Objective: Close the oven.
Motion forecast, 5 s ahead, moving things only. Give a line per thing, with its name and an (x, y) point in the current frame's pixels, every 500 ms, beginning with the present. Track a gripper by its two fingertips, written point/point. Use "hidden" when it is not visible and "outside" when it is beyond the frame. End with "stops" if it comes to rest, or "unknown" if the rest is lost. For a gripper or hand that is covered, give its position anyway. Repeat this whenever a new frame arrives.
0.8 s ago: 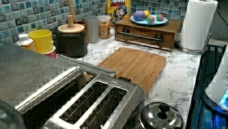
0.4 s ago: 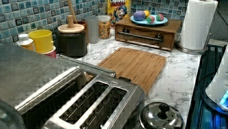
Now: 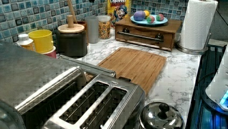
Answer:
black robot gripper: (93, 2)/(90, 1) (97, 16)/(95, 14) (96, 25)/(94, 23) (94, 43)/(92, 40) (97, 60)/(94, 58) (91, 63)/(89, 61) (91, 65)/(89, 63) (92, 67)/(90, 65) (92, 67)/(90, 65) (92, 66)/(91, 64) (89, 62)/(88, 60)

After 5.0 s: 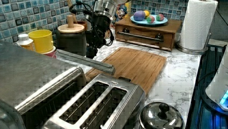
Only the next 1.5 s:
toaster oven door: (73, 76) (71, 73) (68, 71) (60, 69)
black robot gripper: (89, 62)/(88, 60) (85, 56)/(83, 54) (79, 52)/(77, 51) (61, 52)/(58, 51)

